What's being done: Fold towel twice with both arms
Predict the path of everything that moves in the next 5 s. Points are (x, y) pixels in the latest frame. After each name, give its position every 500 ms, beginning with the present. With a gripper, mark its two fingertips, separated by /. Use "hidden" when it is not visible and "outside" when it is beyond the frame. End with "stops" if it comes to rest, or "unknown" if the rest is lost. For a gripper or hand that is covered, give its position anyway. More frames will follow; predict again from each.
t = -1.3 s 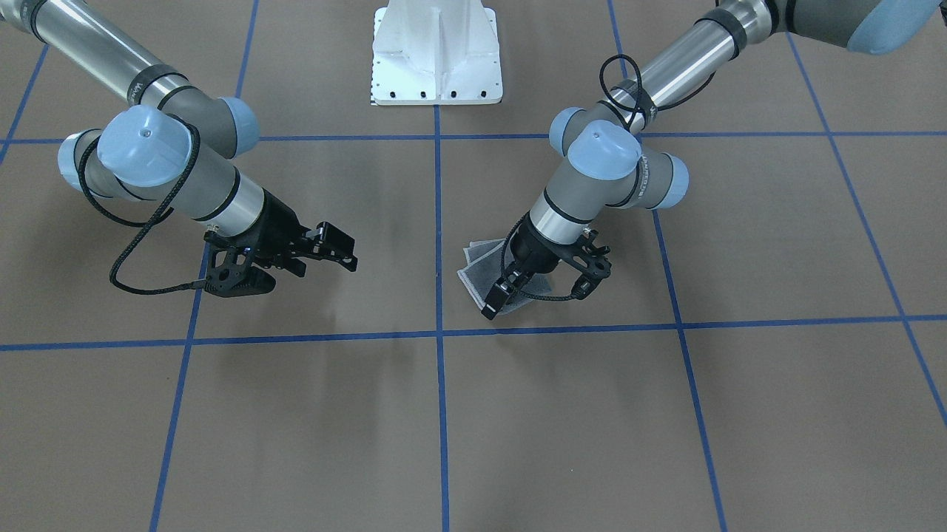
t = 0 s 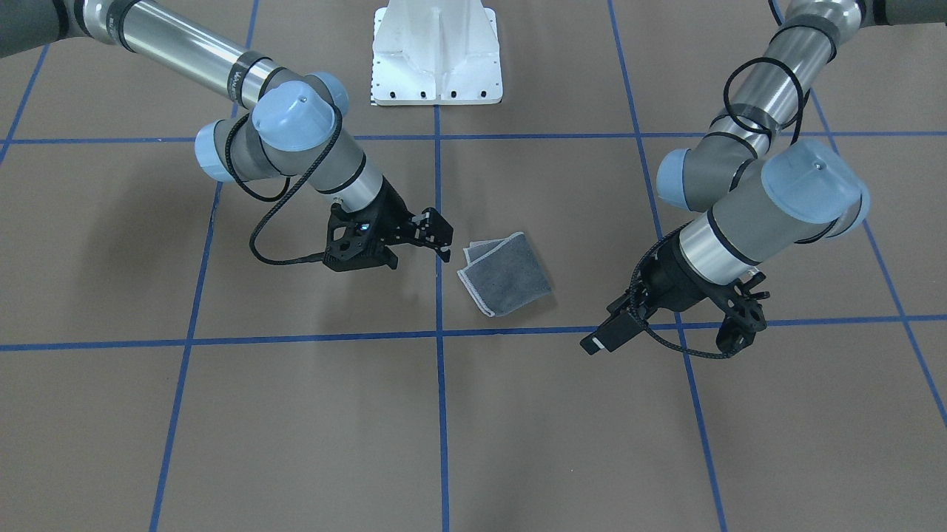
robot's left gripper: (609, 316)/(585, 348) (622, 316)/(599, 347) (634, 318)/(610, 347) (643, 320)/(618, 349) (648, 321)/(624, 350) (650, 322)/(626, 351) (654, 324)/(630, 353) (661, 324)/(638, 354) stops
robot's right gripper: (447, 260)/(398, 267) (473, 244)/(425, 261) (490, 259)/(441, 277) (491, 270)/(450, 286) (488, 275)/(453, 290) (487, 273)/(458, 285) (475, 279)/(473, 280) (482, 272)/(481, 273) (471, 261)/(469, 262) (473, 250)/(462, 256) (496, 238)/(451, 259)

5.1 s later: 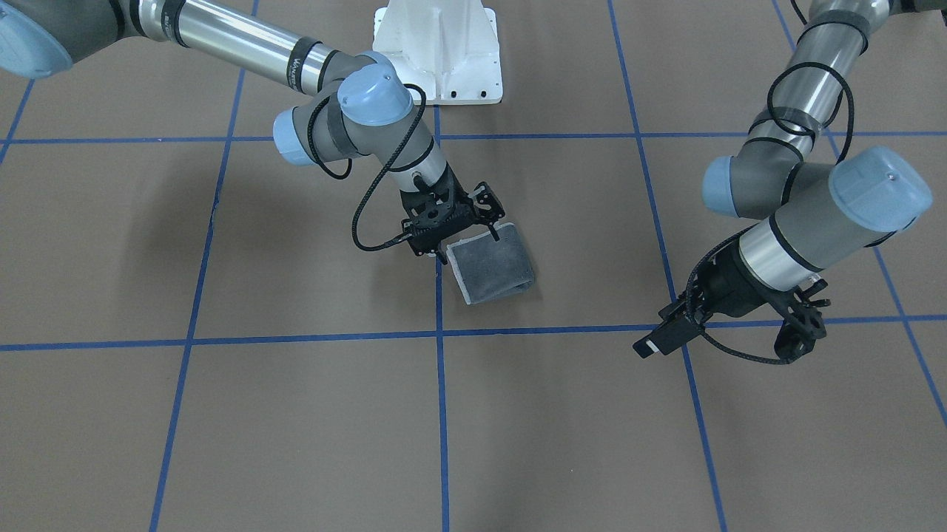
robot's left gripper: (662, 321)/(639, 351) (613, 291)/(584, 314) (535, 260)/(500, 272) (516, 255)/(481, 267) (519, 266)/(484, 279) (528, 270)/(492, 282) (563, 289)/(527, 304) (713, 335)/(675, 346) (901, 349)/(847, 353) outside outside
robot's right gripper: (495, 240)/(448, 262) (460, 268)/(408, 289) (399, 295)/(343, 315) (383, 299)/(326, 319) (381, 300)/(323, 320) (378, 300)/(321, 320) (355, 310)/(296, 328) (232, 340)/(163, 354) (81, 332)/outside outside outside

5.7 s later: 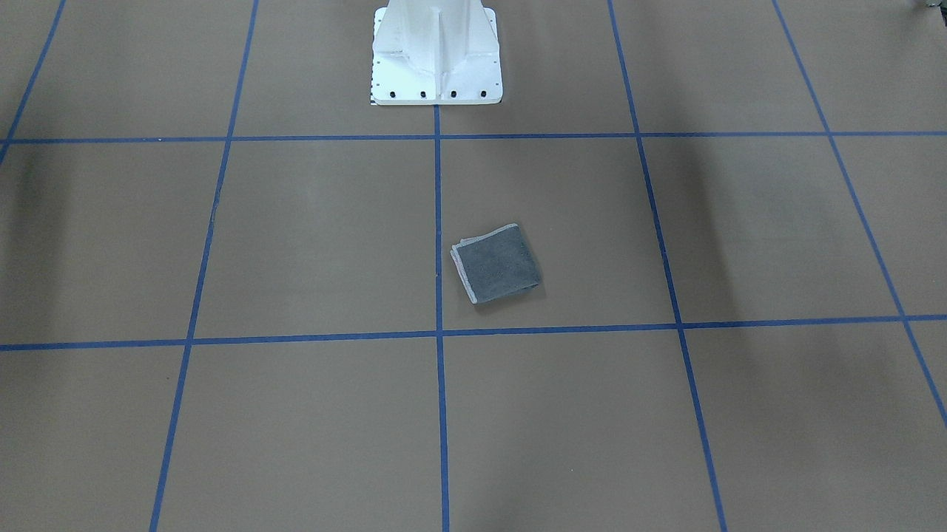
robot's left gripper: outside outside outside/(946, 168) outside/(945, 153) outside outside stops

